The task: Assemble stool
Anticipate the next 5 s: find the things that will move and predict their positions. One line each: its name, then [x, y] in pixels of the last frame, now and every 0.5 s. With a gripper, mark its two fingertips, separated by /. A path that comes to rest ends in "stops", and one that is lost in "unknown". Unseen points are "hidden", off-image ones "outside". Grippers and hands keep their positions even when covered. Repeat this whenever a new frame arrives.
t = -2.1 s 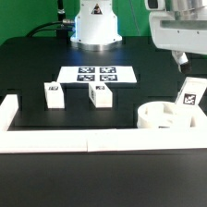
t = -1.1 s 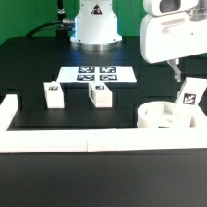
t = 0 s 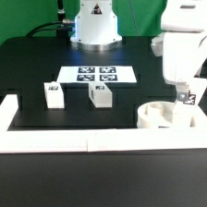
white stool leg with tags: [191, 94] [191, 96] [190, 97] [188, 98] [183, 98] stops
gripper: [184, 98]/[192, 85] [183, 98]/[192, 88] [182, 96]/[193, 91] [178, 94]/[197, 93] [176, 93]/[195, 95] [171, 89]/[205, 93] [170, 79]/outside [175, 80]/[205, 69] [185, 82]/[201, 67] [194, 92]/[183, 78] [192, 97]/[169, 85]

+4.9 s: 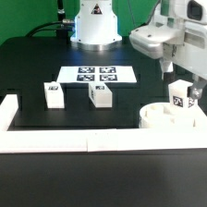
white stool leg with tags: [183, 97] [183, 97] [183, 98] [182, 99] [182, 99] [186, 98] [187, 99] [185, 99] [187, 100] [191, 101] [192, 103]
gripper: [190, 95]/[171, 81] [200, 102]/[170, 89] [204, 106]/[178, 93] [194, 104]/[185, 96] [189, 105]/[194, 97] [185, 105]/[198, 99] [179, 102]/[198, 101] [175, 101]/[194, 103] [177, 100]/[192, 106] [184, 99]/[188, 106] [186, 99]/[185, 107]

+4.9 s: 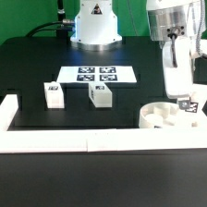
white stool leg with tags: [192, 102] [191, 104] [190, 104] [188, 103] stops
gripper: [186, 99]/[186, 106] [191, 100]/[181, 107] [191, 101]/[181, 106] [197, 93]/[182, 102] [186, 84]/[193, 87] [186, 85]/[194, 87] [186, 85]/[194, 87] [170, 83]/[185, 83] [136, 80]/[161, 74] [115, 87]/[150, 82] [99, 90]/[136, 87]

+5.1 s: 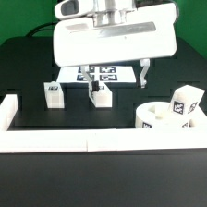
white stool leg with tags: [100, 93] [100, 93] [100, 93] [100, 93] [100, 93] [100, 93] [100, 93] [102, 94] [104, 94] stops
gripper: [98, 91]/[135, 88] [92, 93]/[127, 91] [95, 90]/[128, 88] [90, 89]/[121, 88] [95, 94]/[126, 91] [93, 95]/[124, 92] [90, 97]/[119, 96] [95, 98]/[113, 97] [97, 98]/[111, 97] [96, 96]/[113, 95] [88, 95]/[117, 96]

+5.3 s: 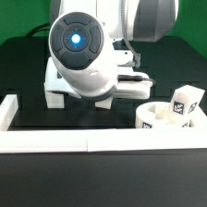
white stool leg with tags: [104, 94] [103, 94] [103, 94] [103, 94] [106, 84] [117, 77] [128, 70] [139, 63] [144, 67] [149, 72] [153, 79]
gripper: [88, 95]/[117, 96] [95, 95]/[110, 96] [95, 95]/[109, 95] [95, 95]/[109, 96] [97, 89]/[112, 90] [102, 77]/[118, 77] [118, 59]/[137, 58] [126, 58]/[146, 58] [126, 59]/[146, 59] [141, 63]/[159, 66] [145, 67]/[162, 70]

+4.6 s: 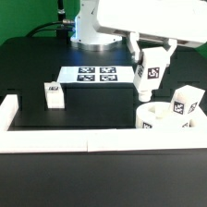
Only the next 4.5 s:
white stool leg with tags: [186, 103] [186, 103] [186, 103] [185, 103] [182, 103] [180, 103] stops
round white stool seat: [163, 118] [163, 118] [163, 118] [162, 118] [159, 119] [157, 119] stops
white stool leg with tags: [150, 73] [153, 81] [156, 89] [154, 90] [150, 92] [148, 92] [146, 91] [146, 90] [147, 89] [148, 88]
gripper: [142, 63]/[160, 66] [148, 71]/[165, 73] [150, 79]/[165, 83] [151, 80]/[166, 84] [142, 81]/[157, 85] [143, 82]/[159, 86] [138, 82]/[154, 85] [143, 81]/[159, 84] [143, 81]/[159, 84] [140, 78]/[157, 81]

